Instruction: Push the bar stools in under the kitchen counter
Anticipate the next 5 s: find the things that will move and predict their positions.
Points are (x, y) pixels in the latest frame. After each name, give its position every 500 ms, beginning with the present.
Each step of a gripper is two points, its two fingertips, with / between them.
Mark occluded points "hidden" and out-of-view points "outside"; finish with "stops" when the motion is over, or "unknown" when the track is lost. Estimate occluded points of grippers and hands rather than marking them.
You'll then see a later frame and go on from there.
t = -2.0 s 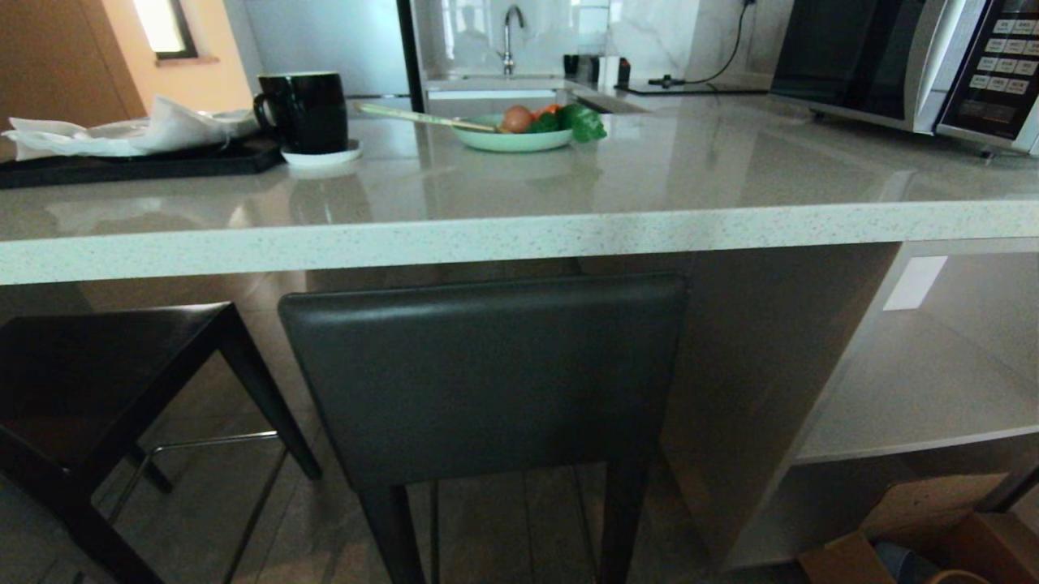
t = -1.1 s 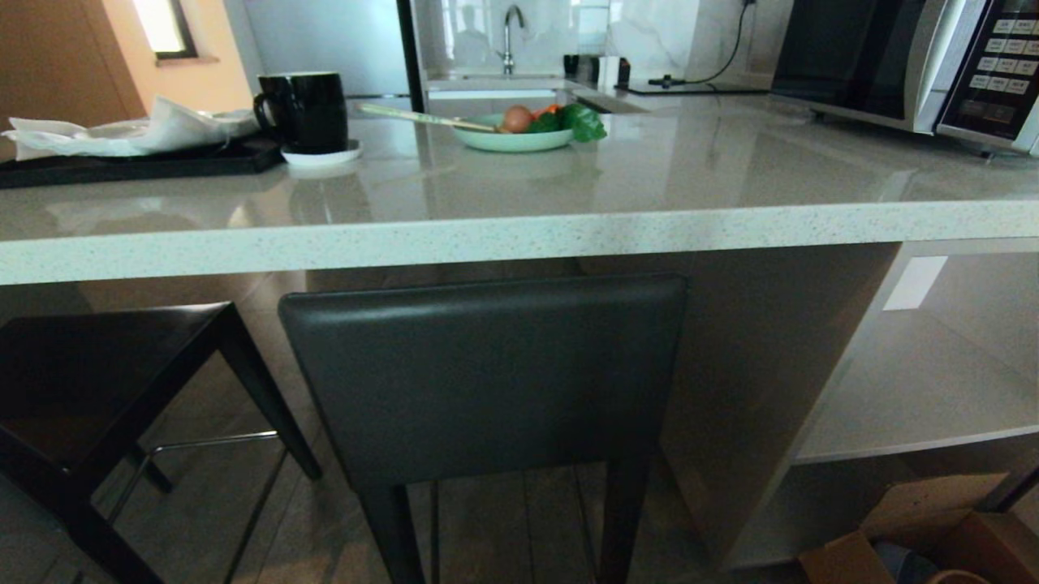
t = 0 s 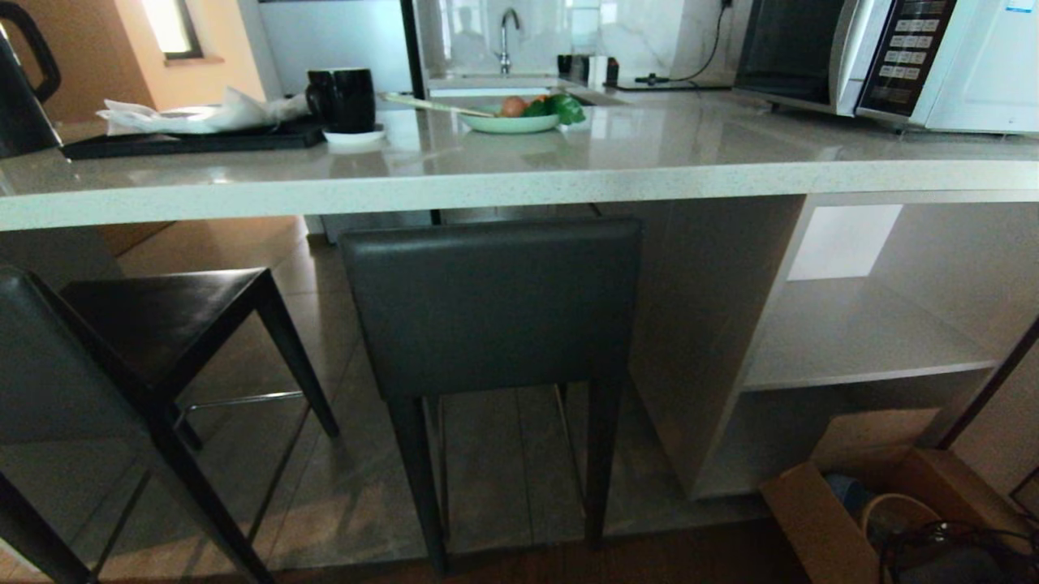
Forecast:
dark leather bar stool: (114, 386) (123, 365) (139, 363) (166, 362) (198, 360) (244, 360) (299, 360) (362, 360) (421, 364) (456, 367) (481, 373)

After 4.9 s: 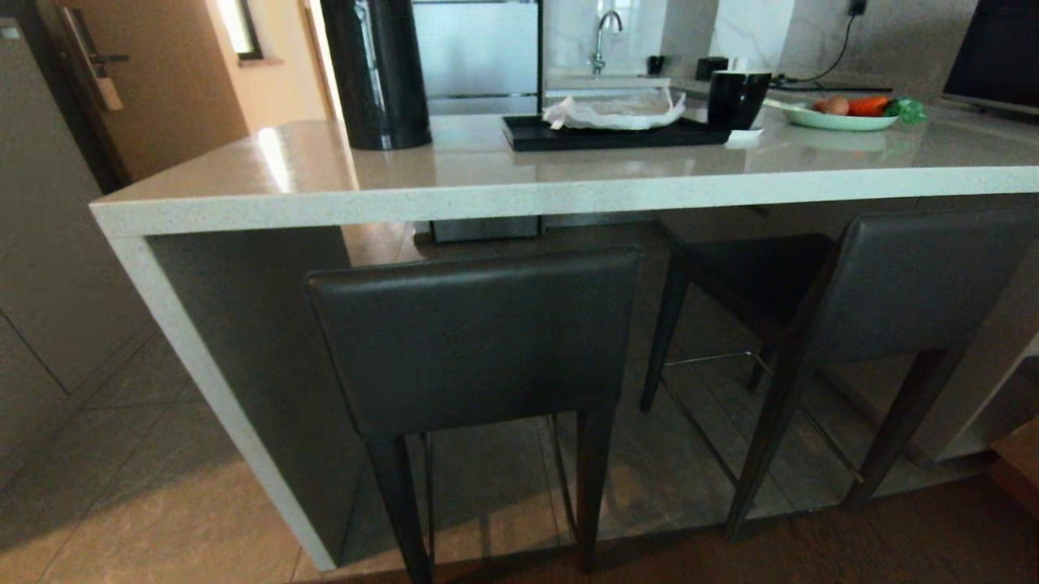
dark leather bar stool: (481, 370) (482, 383) (483, 395) (484, 406) stops
robot's left gripper: outside outside outside outside (193, 428)/(196, 428) (296, 387)/(298, 387) (334, 373)/(336, 373) (333, 366)/(335, 366) (306, 391)/(322, 392) (287, 391)/(333, 393) (273, 398)/(333, 400)
robot's right gripper: outside outside outside outside (928, 419)/(930, 419) (754, 399)/(755, 398) (697, 372)/(698, 372) (671, 347)/(672, 347) (674, 361)/(690, 359) (667, 361)/(713, 356) (666, 370)/(723, 363)

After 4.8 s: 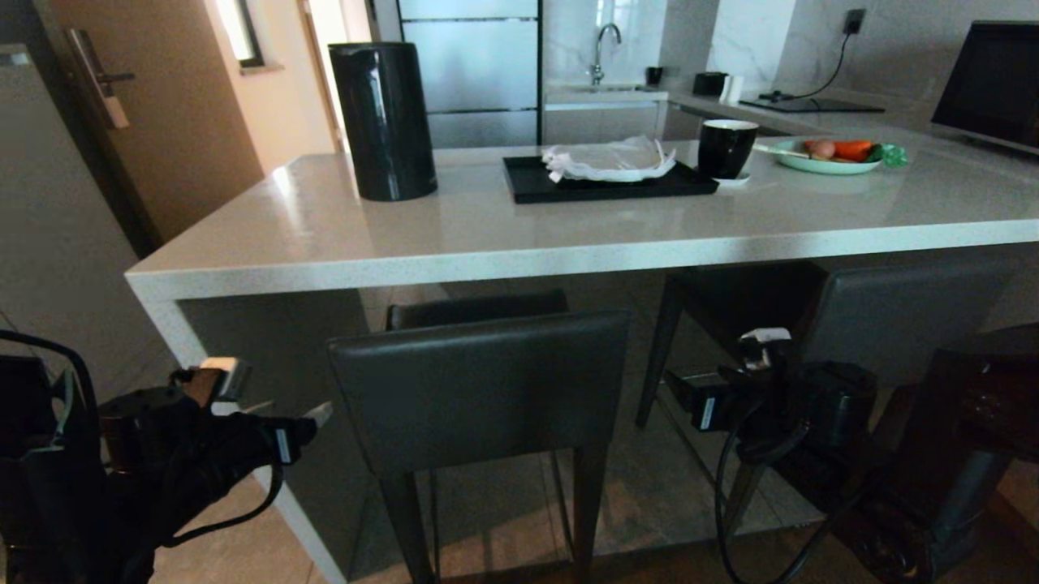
robot's left gripper: (278, 397)/(334, 399) (278, 400)/(336, 406) (302, 400)/(334, 426) (324, 388)/(343, 420) (335, 379)/(349, 413) (350, 372)/(362, 407) (354, 365)/(365, 403) (358, 367)/(370, 407) (369, 359)/(395, 394) stops
robot's right gripper: (665, 368)/(718, 362) (666, 372)/(725, 363) (659, 389)/(702, 365) (653, 379)/(680, 347) (642, 372)/(661, 336) (627, 372)/(641, 335) (597, 377)/(611, 336) (587, 383)/(600, 343) (585, 384)/(598, 344) (585, 383)/(598, 342) (577, 382)/(590, 340)

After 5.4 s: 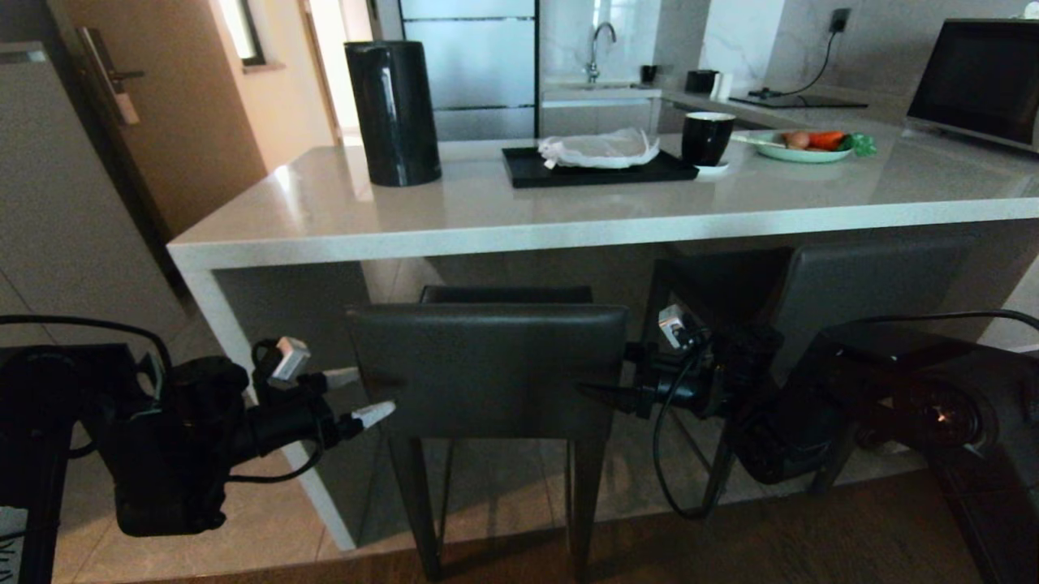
robot's left gripper: (369, 363)/(397, 397) (370, 362)/(398, 397) (363, 343)/(394, 376) (361, 325)/(374, 359) (379, 308)/(380, 343) (409, 308)/(409, 344) (406, 318)/(402, 354) (401, 362)/(394, 406) (381, 375)/(387, 424) (367, 363)/(397, 396) (374, 360)/(405, 395)
robot's right gripper: (575, 383)/(588, 341) (574, 384)/(587, 342) (576, 383)/(590, 342) (587, 383)/(601, 341) (590, 385)/(604, 342) (589, 390)/(602, 346) (582, 395)/(596, 349) (570, 405)/(584, 359) stops

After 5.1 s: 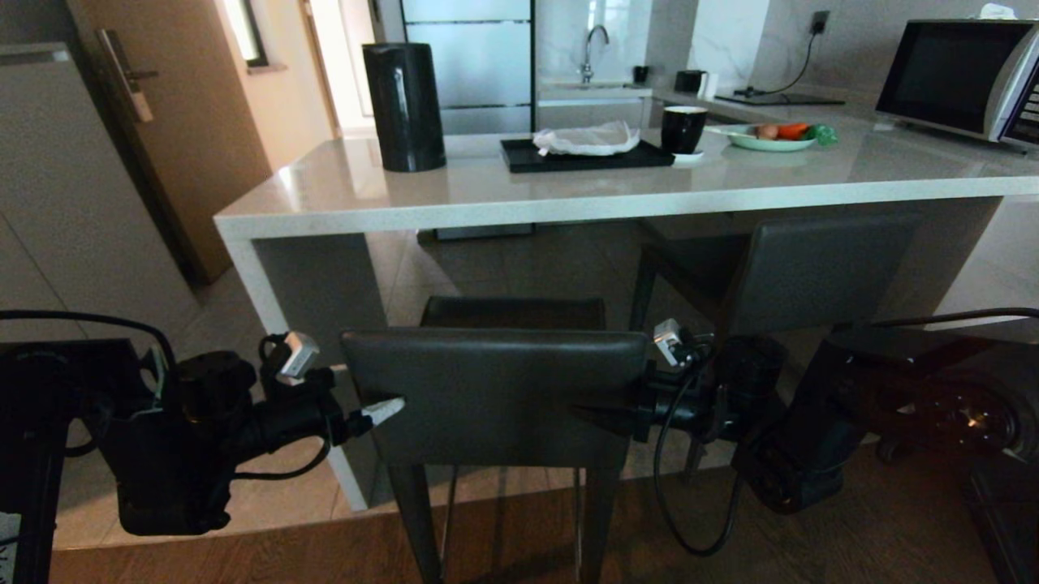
dark leather bar stool: (502, 409) (507, 395) (510, 389) (510, 389) (510, 389) (510, 390) (509, 396) (506, 411) (495, 419) stops
robot's left gripper: (374, 359)/(405, 394) (377, 358)/(407, 394) (378, 351)/(408, 387) (357, 320)/(372, 357) (387, 325)/(382, 365) (403, 319)/(397, 357) (418, 341)/(410, 383) (436, 374)/(420, 429) (403, 367)/(395, 422) (377, 361)/(377, 412) (404, 357)/(422, 401)

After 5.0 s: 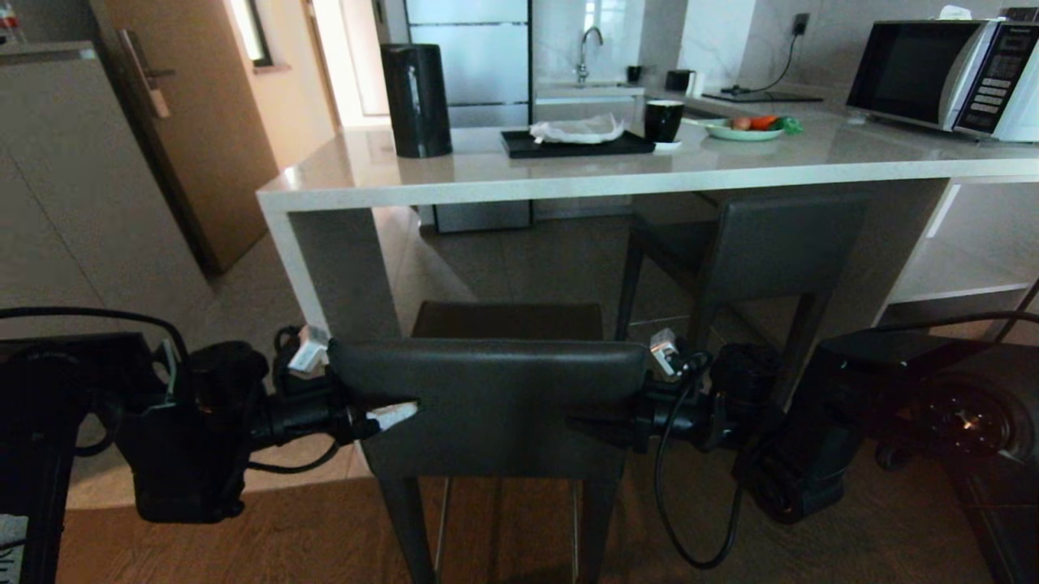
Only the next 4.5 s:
robot's left gripper: (404, 357)/(422, 401) (407, 359)/(424, 403) (408, 359)/(424, 403) (398, 343)/(414, 386) (402, 356)/(408, 403) (428, 371)/(431, 423) (398, 371)/(403, 416) (347, 375)/(352, 415) (301, 401)/(309, 441) (238, 444)/(254, 477)
robot's right gripper: (565, 414)/(581, 368) (565, 414)/(581, 367) (564, 412)/(580, 366) (564, 412)/(580, 366) (560, 401)/(579, 357) (569, 392)/(589, 353) (576, 399)/(596, 360) (601, 389)/(619, 351) (634, 403)/(649, 364) (676, 408)/(713, 386)

